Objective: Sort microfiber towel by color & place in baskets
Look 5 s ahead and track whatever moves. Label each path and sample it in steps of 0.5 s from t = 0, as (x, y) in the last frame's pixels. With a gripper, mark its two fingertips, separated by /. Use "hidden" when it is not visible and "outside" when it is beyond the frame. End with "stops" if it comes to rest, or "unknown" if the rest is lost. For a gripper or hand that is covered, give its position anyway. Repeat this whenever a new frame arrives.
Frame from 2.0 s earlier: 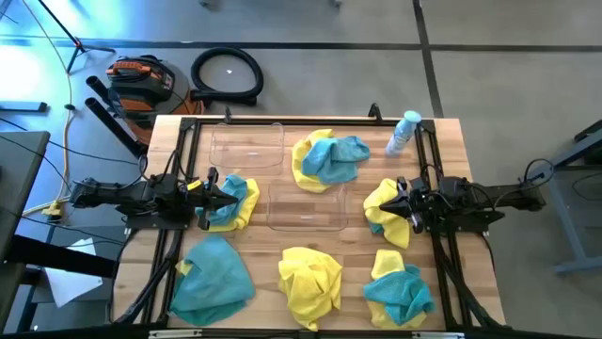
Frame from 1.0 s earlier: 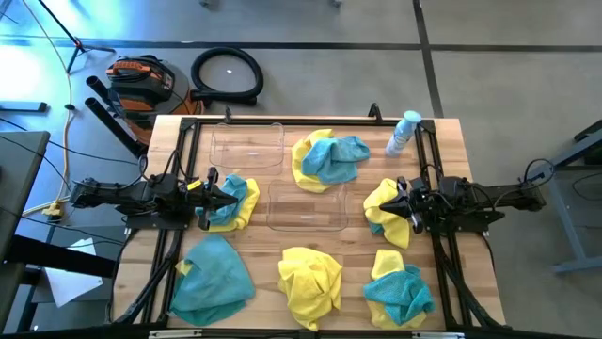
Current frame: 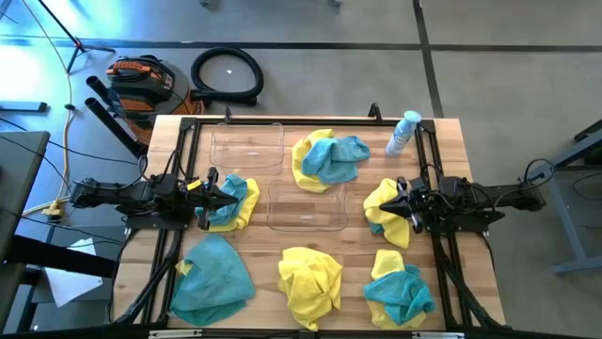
robot's right gripper: (380, 208)/(380, 208) (380, 208)/(380, 208) (380, 208)/(380, 208) (379, 206)/(379, 206) (381, 204)/(381, 204) (362, 201)/(362, 201) (336, 225)/(336, 225) (330, 251)/(330, 251) (326, 263)/(326, 263) (318, 274)/(318, 263) (306, 281)/(305, 268)

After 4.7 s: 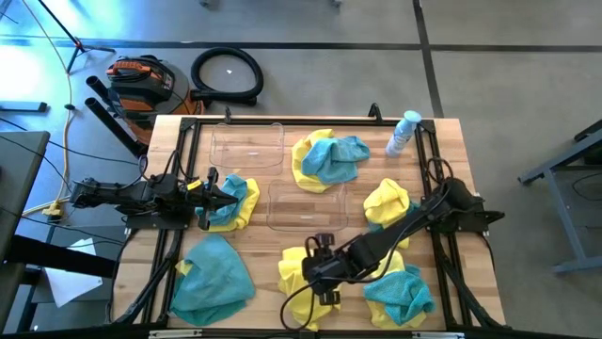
yellow microfiber towel: (309, 281) (309, 281) (309, 279) (307, 263) (311, 208) (300, 198) (307, 209) stops
robot's right gripper: (312, 279)/(311, 267) (307, 282)/(306, 269) (310, 281)/(310, 279) (313, 249)/(313, 249) (316, 196)/(316, 196) (302, 196)/(302, 196) (301, 208)/(301, 208) (302, 213)/(303, 213) (296, 206)/(304, 203) (324, 205)/(332, 200) (357, 207)/(360, 205)

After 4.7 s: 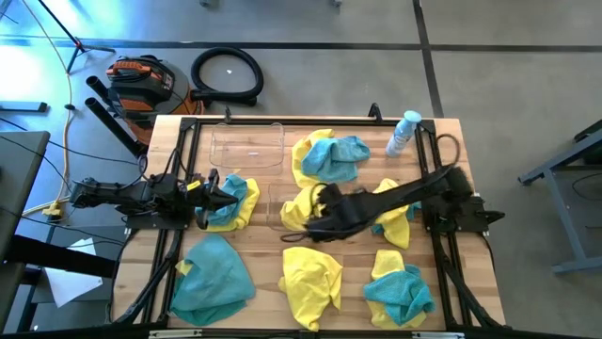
teal microfiber towel: (223, 201) (223, 201) (223, 201) (223, 201) (223, 200) (224, 198) (225, 196) (236, 156) (243, 136) (244, 152) (247, 155)
robot's left gripper: (238, 201)/(238, 201) (247, 183)/(247, 183) (237, 183)/(237, 183) (226, 201)/(227, 201) (224, 198)/(233, 199) (226, 213)/(227, 213) (229, 199)/(229, 199) (237, 143)/(237, 143) (234, 120)/(234, 120) (251, 143)/(251, 143) (243, 143)/(247, 144)
robot's right gripper: (333, 208)/(339, 205) (373, 202)/(376, 200) (392, 196)/(395, 194) (396, 195)/(399, 192) (396, 195)/(398, 192) (395, 199)/(397, 196) (395, 202)/(397, 199) (395, 202)/(396, 200) (393, 198)/(395, 195) (392, 191)/(395, 189) (392, 185)/(394, 183)

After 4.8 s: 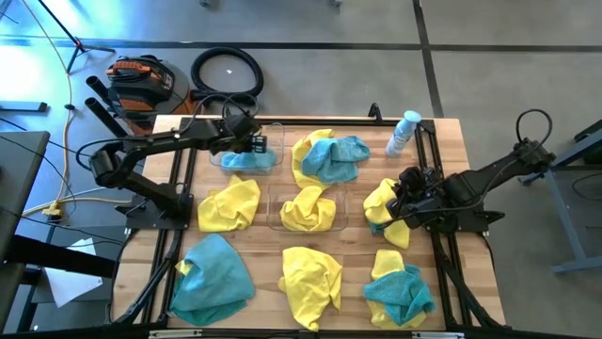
yellow microfiber towel: (388, 211) (388, 211) (388, 211) (388, 211) (388, 211) (388, 211) (388, 211) (388, 211) (388, 211) (382, 206) (367, 194)
robot's left gripper: (247, 144)/(249, 144) (246, 150)/(252, 150) (252, 155)/(257, 156) (245, 144)/(251, 144) (251, 163)/(257, 164) (259, 191)/(264, 194) (260, 193)/(262, 197) (247, 186)/(247, 187) (240, 189)/(240, 189) stops
robot's right gripper: (392, 187)/(394, 185) (392, 182)/(395, 181) (392, 181)/(395, 179) (392, 181)/(395, 179) (393, 186)/(395, 184) (400, 196)/(402, 193) (398, 200)/(401, 198) (394, 200)/(405, 197) (380, 211)/(393, 207) (383, 213)/(384, 212) (382, 195)/(383, 195)

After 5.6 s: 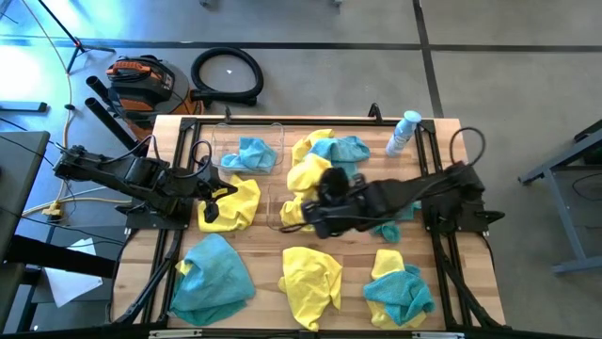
yellow microfiber towel: (309, 185) (307, 205) stops
robot's left gripper: (237, 190)/(237, 190) (237, 190)/(237, 190) (237, 191)/(237, 191) (237, 191)/(237, 191) (237, 191)/(237, 191) (237, 191)/(237, 191) (246, 196)/(246, 197) (264, 208)/(265, 209) (234, 234)/(237, 234) (207, 260)/(210, 260) (197, 272)/(200, 273)
robot's right gripper: (317, 188)/(317, 188) (310, 214)/(310, 214) (307, 212)/(313, 211) (304, 216)/(314, 216) (306, 207)/(317, 203) (329, 208)/(339, 203) (366, 216)/(373, 213) (394, 212)/(401, 209) (399, 204)/(404, 199) (403, 199)/(408, 193) (403, 199)/(408, 193)

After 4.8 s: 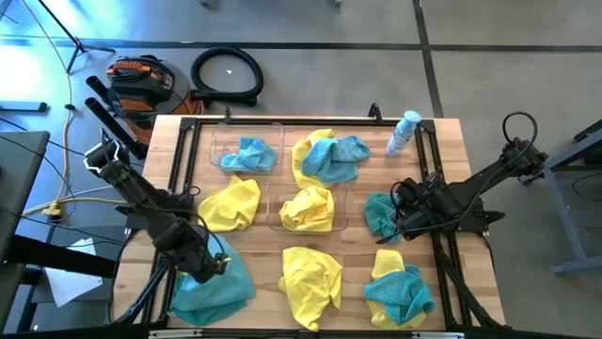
teal microfiber towel: (215, 274) (215, 274) (215, 274) (216, 274) (216, 274) (217, 274) (218, 273) (233, 237) (243, 179) (244, 152) (246, 145)
robot's left gripper: (198, 272)/(201, 273) (208, 266)/(211, 267) (222, 267)/(222, 267) (237, 252)/(237, 252) (224, 259)/(228, 259) (207, 266)/(217, 268) (217, 270)/(218, 270) (234, 234)/(234, 234) (240, 154)/(240, 154) (233, 103)/(233, 103) (227, 128)/(227, 128)
robot's right gripper: (403, 199)/(408, 193) (402, 199)/(408, 193) (401, 197)/(407, 192) (401, 197)/(407, 192) (400, 197)/(405, 192) (398, 198)/(403, 192) (398, 198)/(403, 192) (396, 197)/(401, 192) (390, 190)/(396, 184) (388, 185)/(395, 181) (388, 179)/(395, 176)

